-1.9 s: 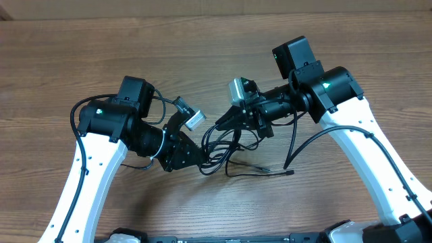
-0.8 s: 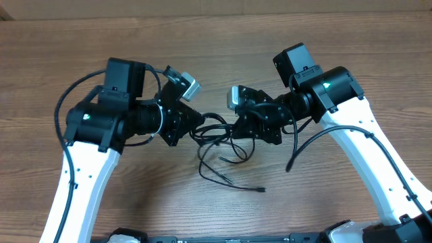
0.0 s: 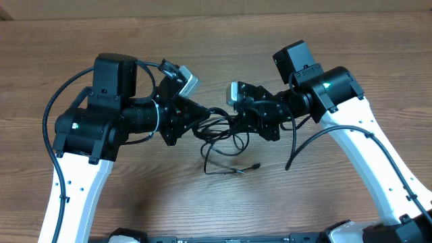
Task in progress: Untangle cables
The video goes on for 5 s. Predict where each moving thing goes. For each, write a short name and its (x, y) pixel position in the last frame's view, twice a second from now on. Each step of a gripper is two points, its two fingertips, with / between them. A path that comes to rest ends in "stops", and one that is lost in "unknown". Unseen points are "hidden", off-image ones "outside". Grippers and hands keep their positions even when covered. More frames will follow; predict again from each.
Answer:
tangled black cables: (220, 135) (220, 136) (210, 128) (203, 113) (208, 109) (210, 102) (210, 91) (210, 80) (210, 89) (210, 98) (213, 110)
robot's left gripper: (209, 113)/(209, 114) (202, 108)/(202, 108) (183, 93)/(183, 93) (187, 91)/(188, 91) (191, 87)/(191, 87) (197, 86)/(197, 86) (198, 81)/(198, 81) (202, 80)/(202, 80) (205, 86)/(206, 86) stops
robot's right gripper: (231, 128)/(231, 128) (232, 128)/(232, 128) (232, 116)/(232, 116) (230, 108)/(252, 89) (224, 104)/(249, 84) (221, 91)/(246, 72) (213, 87)/(237, 69) (223, 58)/(255, 54) (254, 57)/(286, 61) (236, 81)/(260, 69) (234, 113)/(234, 82)

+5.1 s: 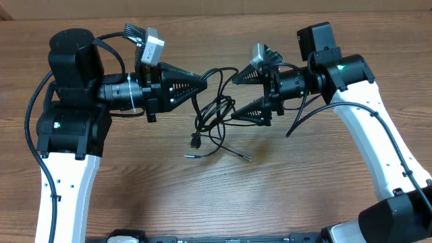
robot's left gripper: (206, 84)/(206, 84) (206, 85)/(206, 85) (197, 90)/(203, 98) (192, 101)/(201, 115) (188, 93)/(201, 111) (193, 83)/(213, 103) (189, 82)/(206, 98) (189, 83)/(205, 97) (191, 84)/(198, 90) (197, 85)/(198, 86) (202, 76)/(207, 80)
robot's right gripper: (233, 115)/(231, 83) (218, 115)/(217, 114) (219, 111)/(219, 111) (220, 101)/(220, 101) (213, 109)/(213, 109) (214, 107)/(214, 107) (214, 107)/(214, 107) (214, 108)/(214, 108) (209, 114)/(209, 114) stops

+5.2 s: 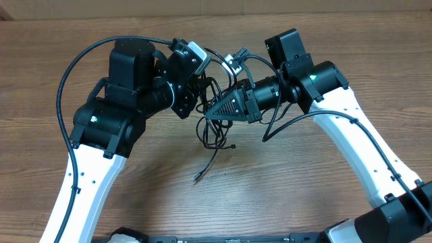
tangled black cables: (216, 112) (219, 115) (218, 109) (219, 103) (219, 98) (219, 96) (222, 96) (221, 96) (220, 97) (217, 98) (205, 109)
robot's left gripper: (202, 74)/(209, 81) (189, 61)/(219, 88) (193, 46)/(223, 75) (184, 40)/(220, 61) (181, 37)/(218, 57) (182, 35)/(219, 55) (183, 36)/(220, 56) (183, 38)/(219, 58) (152, 47)/(191, 58) (155, 59)/(187, 80) (168, 61)/(186, 95)
robot's right gripper: (208, 115)/(208, 115) (208, 116)/(208, 116) (208, 117)/(208, 117) (209, 117)/(208, 116) (209, 120)/(206, 110) (208, 123)/(208, 107) (207, 121)/(213, 105) (210, 112)/(210, 112) (216, 105)/(216, 105) (219, 107)/(219, 107) (207, 122)/(207, 122)

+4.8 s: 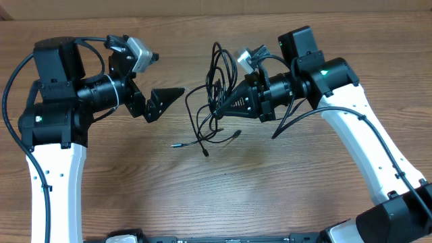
tangled black cables: (215, 100) (191, 122) (178, 136) (178, 134) (178, 120) (180, 118) (182, 117) (200, 115) (207, 116) (207, 113) (209, 108)
robot's left gripper: (160, 59)/(183, 90) (170, 62)/(187, 97) (169, 64)/(187, 97) (180, 84)/(180, 84) (166, 80)/(166, 80) (157, 86)/(157, 86) (171, 91)/(171, 91) (195, 95)/(195, 95) (204, 100)/(204, 100) (206, 97)/(206, 97) (208, 92)/(208, 92)
robot's right gripper: (218, 111)/(218, 111) (199, 134)/(199, 134) (188, 151)/(188, 151) (185, 154)/(185, 154) (192, 143)/(196, 122) (210, 112)/(230, 101) (221, 112)/(244, 93) (222, 119)/(244, 84) (227, 130)/(243, 93) (225, 148)/(226, 105) (218, 147)/(215, 100)

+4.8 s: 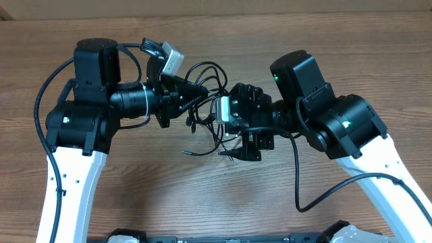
tangled black cables: (209, 107) (209, 109) (203, 115) (201, 114) (204, 116) (208, 121) (213, 111) (217, 95) (211, 97) (206, 99) (210, 97)
robot's left gripper: (206, 92)/(207, 92) (210, 93)/(211, 93) (212, 95)/(212, 95) (212, 94)/(212, 94) (214, 96)/(214, 96) (209, 94)/(209, 94) (186, 94)/(186, 94) (184, 93)/(184, 93) (191, 88)/(191, 88) (202, 85)/(202, 85) (210, 81)/(210, 81)
robot's right gripper: (221, 151)/(219, 106) (215, 143)/(212, 95) (214, 138)/(210, 91) (212, 143)/(206, 98) (209, 130)/(205, 101) (216, 118)/(216, 118) (237, 88)/(237, 88) (274, 65)/(274, 65) (263, 91)/(282, 75) (255, 90)/(275, 83) (231, 91)/(254, 95)

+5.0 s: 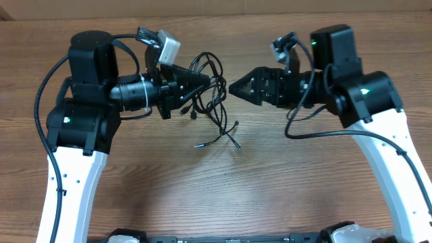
tangled black cables: (210, 97) (211, 95) (215, 94) (217, 94) (218, 94) (227, 97) (229, 104) (228, 106) (227, 105) (225, 105) (221, 104)
robot's left gripper: (210, 81)/(210, 81) (211, 76)/(211, 76) (224, 73)/(224, 73) (226, 65)/(226, 65) (225, 73)/(225, 73) (222, 88)/(222, 89) (219, 90)/(219, 90) (224, 91)/(224, 91) (226, 82)/(226, 83) (229, 85)/(229, 85) (222, 83)/(222, 83)
robot's right gripper: (231, 91)/(254, 95) (219, 85)/(243, 99) (217, 78)/(240, 97) (223, 82)/(240, 95) (239, 91)/(239, 91) (264, 88)/(264, 88) (285, 87)/(285, 87) (261, 91)/(291, 89) (232, 108)/(257, 92) (230, 103)/(238, 95) (244, 103)/(244, 102)

